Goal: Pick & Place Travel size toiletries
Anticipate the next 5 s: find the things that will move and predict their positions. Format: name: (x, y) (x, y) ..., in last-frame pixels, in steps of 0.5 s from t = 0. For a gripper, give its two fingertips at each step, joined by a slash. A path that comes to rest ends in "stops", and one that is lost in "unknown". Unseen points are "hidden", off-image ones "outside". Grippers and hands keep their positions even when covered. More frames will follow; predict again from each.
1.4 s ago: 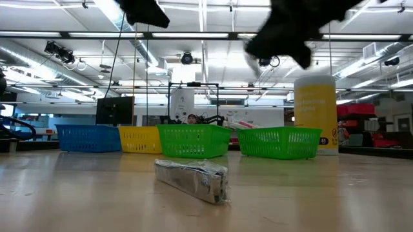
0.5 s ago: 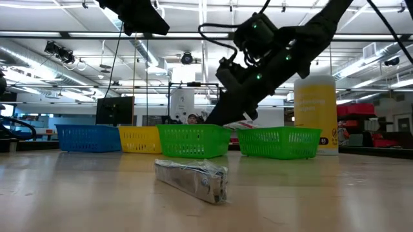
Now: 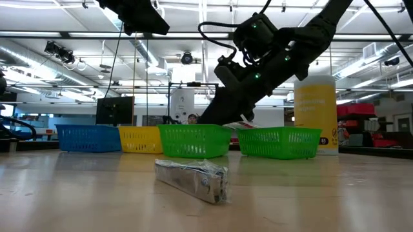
plastic-wrapped silver nail clipper: (192, 180) (192, 180) (192, 180) (192, 180) (192, 180) (192, 180) (192, 180) (196, 178) (201, 164) (199, 143) (199, 137)
robot's left gripper: (167, 33)/(168, 29) (174, 23)/(171, 15) outside (202, 88)/(184, 73) (210, 116)/(174, 101) (209, 128)/(178, 117) (209, 149)/(178, 145) (206, 180)/(184, 182) (208, 180)/(205, 181) (194, 124)/(193, 125) (197, 114)/(198, 114)
robot's right gripper: (200, 122)/(206, 127) (199, 96)/(205, 104) (221, 69)/(225, 80) (242, 60)/(246, 74) (252, 50)/(254, 66) (252, 51)/(254, 67) (252, 51)/(254, 67) (252, 51)/(254, 67) (252, 51)/(254, 67) (292, 83)/(291, 96) (301, 87)/(302, 100)

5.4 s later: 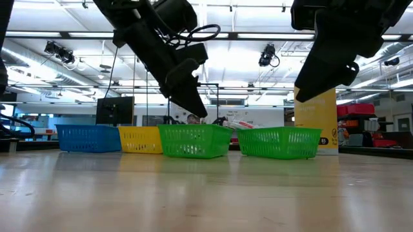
robot's left gripper: (202, 115)/(205, 115) (205, 95)/(210, 93) (172, 8)/(172, 8) outside outside (101, 14)/(101, 14) (108, 32)/(108, 32) (110, 38)/(110, 38) (113, 50)/(113, 50) stops
robot's right gripper: (298, 86)/(299, 99) (274, 70)/(279, 82) outside outside (329, 0)/(328, 1) (348, 12)/(347, 13) (347, 22)/(346, 23) (348, 30)/(346, 30) (358, 43)/(356, 44) (342, 50)/(341, 51) (342, 50)/(341, 51)

